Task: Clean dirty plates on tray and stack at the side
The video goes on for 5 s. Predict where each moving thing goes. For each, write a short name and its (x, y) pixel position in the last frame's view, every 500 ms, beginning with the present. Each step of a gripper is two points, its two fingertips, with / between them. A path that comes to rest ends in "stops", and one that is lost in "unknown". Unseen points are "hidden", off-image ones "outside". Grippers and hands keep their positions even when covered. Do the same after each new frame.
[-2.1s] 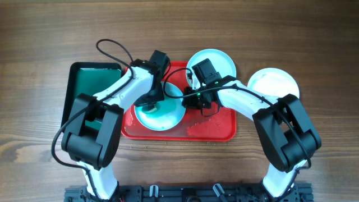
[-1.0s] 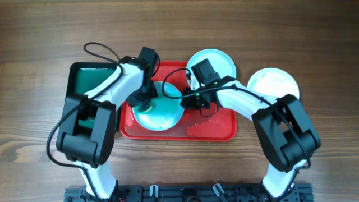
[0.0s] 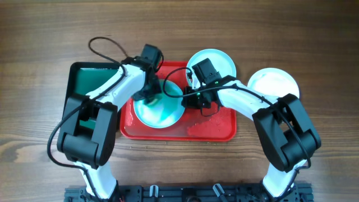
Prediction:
light blue plate: (159, 104) (159, 105) (160, 103) (160, 100) (160, 105) (158, 105) (159, 104) (159, 104) (161, 105) (164, 108) (178, 95)
green sponge: (151, 100) (158, 113) (158, 109) (154, 94) (170, 115) (149, 117) (148, 114) (148, 111) (143, 98) (134, 79) (139, 80)
robot's left gripper: (148, 94)/(148, 94) (157, 122)/(157, 122) (170, 97)/(170, 97) (151, 89)/(151, 89) (178, 115)/(178, 115) (143, 108)/(143, 108) (165, 83)/(165, 83) (164, 113)/(164, 113) (132, 80)/(132, 80) (132, 71)/(132, 71) (137, 70)/(138, 70)
robot's right gripper: (183, 103)/(183, 104) (182, 105)/(182, 105) (183, 104)/(184, 104) (183, 104)/(184, 104) (184, 105)/(184, 105) (182, 105)/(182, 105) (185, 102)/(185, 102) (183, 104)/(184, 104) (184, 105)/(184, 105) (190, 106)/(190, 106) (205, 99)/(205, 99)

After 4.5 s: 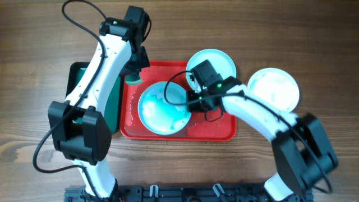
light blue plate: (164, 108) (178, 95) (188, 83) (186, 77) (192, 74) (216, 73) (238, 75) (254, 82) (270, 89) (274, 91) (274, 91)
light blue plate: (211, 73) (211, 73) (211, 73) (211, 73) (211, 73) (211, 73) (211, 73) (211, 73) (211, 73) (203, 80) (186, 101)
robot's right gripper: (190, 106)/(190, 106) (205, 99)/(205, 99) (215, 84)/(216, 84) (201, 80)/(201, 79) (199, 80)/(200, 80) (208, 95)/(208, 95) (293, 87)/(293, 87) (296, 100)/(304, 110) (245, 75)/(254, 80) (225, 92)/(227, 94) (199, 109)/(210, 110)

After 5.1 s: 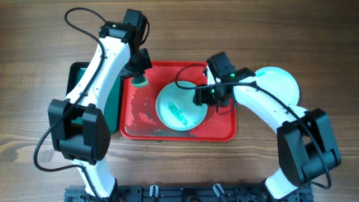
light blue plate: (182, 105) (177, 100) (174, 96) (172, 96) (170, 96) (166, 97) (167, 98) (167, 99) (167, 99) (167, 99) (165, 103)
green sponge: (140, 81) (140, 81) (143, 83) (150, 88) (158, 92) (158, 96) (171, 101) (155, 100) (166, 100) (177, 99) (149, 105)
robot's left gripper: (138, 73)/(138, 73) (138, 73)/(138, 73) (144, 78)/(144, 78) (163, 92)/(163, 92) (179, 97)/(179, 97) (150, 96)/(150, 96) (177, 88)/(177, 88) (147, 97)/(147, 97) (179, 107)/(179, 107) (174, 91)/(174, 91) (147, 105)/(147, 105)
robot's right gripper: (193, 99)/(209, 99) (199, 95)/(200, 95) (197, 97)/(197, 97) (197, 96)/(197, 96) (193, 97)/(193, 97) (190, 99)/(190, 99) stops

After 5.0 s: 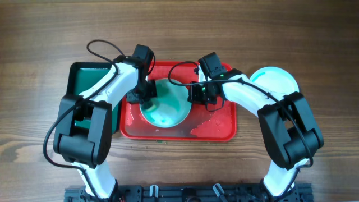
light blue plate: (165, 103) (166, 100) (166, 98) (179, 94) (201, 83) (208, 64) (212, 60) (227, 66) (251, 77) (273, 87) (274, 90)
green sponge: (149, 105) (158, 98) (144, 92) (133, 79) (143, 81) (147, 81) (147, 81) (147, 81) (147, 81) (145, 81) (130, 84)
robot's left gripper: (146, 102)/(146, 102) (170, 102)/(170, 102) (143, 87)/(143, 87) (133, 74)/(134, 74) (143, 73)/(143, 73) (147, 73)/(147, 73) (147, 73)/(147, 73) (147, 73)/(147, 73) (147, 72)/(147, 72) (147, 72)/(147, 72) (136, 77)/(136, 77)
robot's right gripper: (190, 100)/(190, 100) (190, 100)/(190, 100) (190, 99)/(190, 99) (212, 94)/(212, 94) (230, 80)/(230, 80) (228, 68)/(228, 68) (230, 65)/(230, 65) (209, 84)/(209, 84) (256, 81)/(256, 81) (299, 101)/(299, 101) (281, 92)/(296, 105)

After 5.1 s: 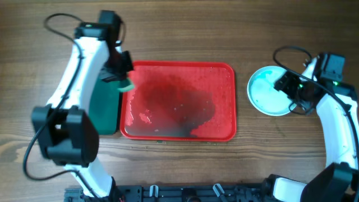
green sponge: (126, 85) (103, 91) (103, 97) (103, 93) stops
robot's left gripper: (121, 78)/(121, 78) (99, 87)/(100, 86) (85, 92)/(112, 86) (71, 74)/(102, 67) (71, 74)/(102, 67) (71, 74)/(102, 67) (71, 74)/(102, 67) (71, 74)/(102, 67) (66, 51)/(102, 46) (100, 90)/(131, 99) (100, 105)/(130, 110)
robot's right gripper: (272, 81)/(289, 92) (224, 82)/(245, 84) (222, 83)/(248, 86) (248, 70)/(282, 71) (256, 79)/(287, 86) (255, 84)/(289, 76) (243, 108)/(271, 100) stops

